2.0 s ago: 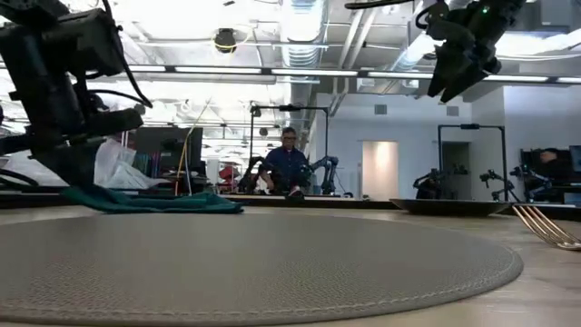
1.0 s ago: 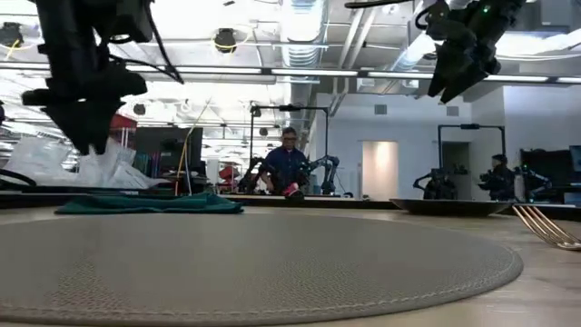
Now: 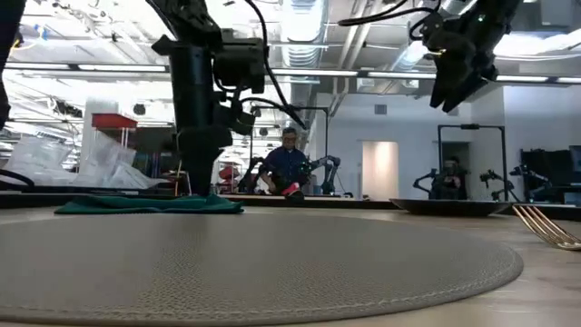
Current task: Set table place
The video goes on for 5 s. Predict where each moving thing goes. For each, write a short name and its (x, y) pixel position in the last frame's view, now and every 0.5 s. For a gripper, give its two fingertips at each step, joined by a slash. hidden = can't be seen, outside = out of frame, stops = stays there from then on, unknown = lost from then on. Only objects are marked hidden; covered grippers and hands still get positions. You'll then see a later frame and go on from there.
dark green cloth napkin: (150, 204) (145, 204) (141, 204) (139, 204) (137, 204) (137, 204) (137, 204) (137, 204) (136, 204) (134, 202) (137, 198)
left gripper: (199, 199)/(203, 196) (194, 207)/(198, 203) (192, 208)/(196, 204) (192, 205)/(196, 202) (192, 202)/(196, 199) (190, 202)/(194, 199) (175, 208)/(179, 204) (170, 210)/(173, 205) (170, 207)/(173, 204) (155, 196)/(159, 193) (154, 185)/(158, 183)
right gripper: (432, 107)/(446, 113) (435, 108)/(448, 114) (437, 109)/(449, 115) (439, 108)/(450, 115) (440, 108)/(450, 115) (442, 109)/(452, 116) (450, 111)/(460, 118) stops

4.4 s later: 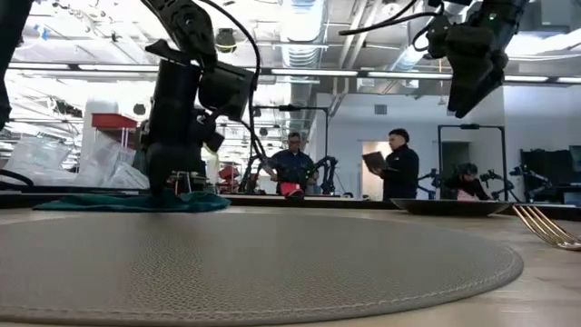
dark green cloth napkin: (133, 203) (136, 199) (139, 195) (146, 191) (159, 186) (172, 184) (181, 198) (185, 203) (185, 203) (183, 203) (131, 205)
left gripper: (155, 198)/(159, 195) (154, 187)/(158, 185) (153, 176)/(157, 174) (164, 166)/(168, 165) (193, 160)/(197, 159) (220, 159)/(223, 157) (237, 175)/(241, 173) (234, 178)/(238, 176) (218, 176)/(221, 174) (191, 193)/(196, 191) (131, 200)/(137, 199)

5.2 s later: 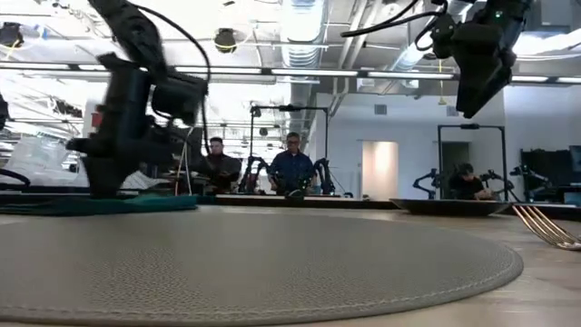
dark green cloth napkin: (98, 205) (75, 206) (52, 207) stops
left gripper: (100, 201)/(107, 200) (54, 201)/(58, 200) (9, 202)/(10, 200) (0, 202)/(0, 200) (40, 157)/(41, 155) (106, 83)/(110, 80) (140, 38)/(146, 35) (127, 39)/(133, 36) (114, 40)/(120, 36) (105, 41)/(110, 39) (91, 47)/(97, 45)
right gripper: (458, 111)/(468, 118) (458, 111)/(468, 118) (458, 111)/(468, 118) (458, 111)/(468, 118) (482, 112)/(495, 124) (521, 114)/(541, 133) (550, 117)/(571, 141) (564, 121)/(576, 145) (578, 125)/(579, 150) (579, 191)/(579, 210) (579, 247)/(579, 257)

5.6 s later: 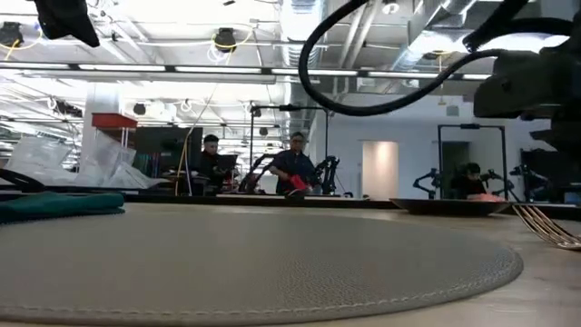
copper fork: (556, 233) (563, 230) (555, 229) (508, 180) (273, 127) (164, 140) (197, 166) (202, 188) (198, 209) (193, 212) (193, 212)
left gripper: (93, 48)/(99, 45) (94, 53)/(100, 50) (87, 59)/(93, 55) (66, 74)/(72, 71) (36, 86)/(41, 83) (31, 90)/(37, 87) (34, 95)/(40, 92) (42, 91)/(48, 87) (51, 84)/(56, 81) (90, 56)/(96, 53) (130, 91)/(136, 89)
right gripper: (579, 250)/(579, 259) (579, 249)/(579, 254) (579, 239)/(579, 243) (507, 184)/(517, 186) (265, 122)/(278, 121) (162, 129)/(175, 136) (195, 160)/(206, 160) (199, 180)/(211, 178) (194, 195)/(207, 193) (206, 170)/(241, 164) outside

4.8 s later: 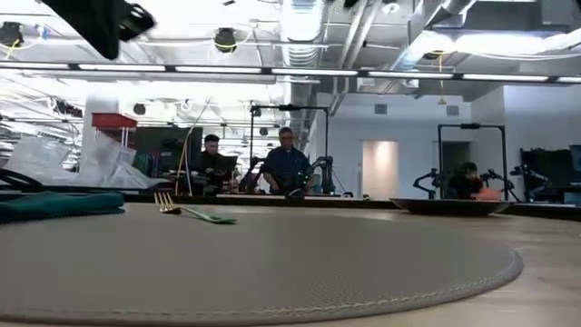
copper fork: (193, 212) (193, 212) (193, 212) (193, 212) (193, 212) (194, 212) (190, 193) (182, 163) hidden (14, 148) (25, 175)
round grey leather placemat: (238, 263) (238, 263) (238, 263) (238, 263) (238, 263) (240, 265) (237, 263) (228, 257) stops
left gripper: (111, 60)/(117, 57) (160, 138)/(165, 136) (166, 172)/(176, 171) (170, 191)/(186, 189) (174, 206)/(195, 203) (175, 213)/(193, 211) (174, 195)/(182, 193) (119, 153)/(125, 151) (0, 120)/(0, 118) (2, 146)/(9, 145) (15, 179)/(22, 177)

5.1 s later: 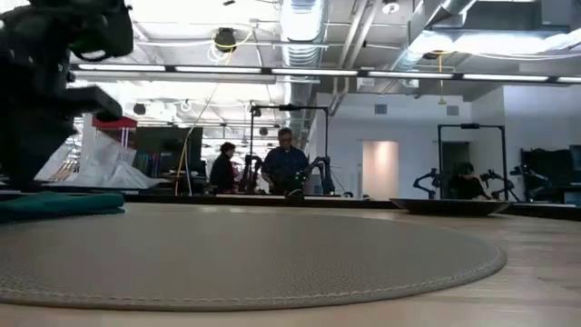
copper fork: (27, 182) (30, 191) (38, 197) (44, 199) stops
copper knife: hidden hidden hidden hidden hidden hidden hidden hidden hidden (574, 233) (540, 224)
left gripper: (18, 186)/(25, 184) (25, 195)/(32, 193) (50, 170)/(72, 166) (134, 97)/(158, 94) (188, 47)/(202, 43) (174, 45)/(193, 34) (162, 43)/(185, 27) (158, 40)/(181, 24) (158, 39)/(181, 22) (160, 38)/(182, 22) (131, 61)/(158, 46)

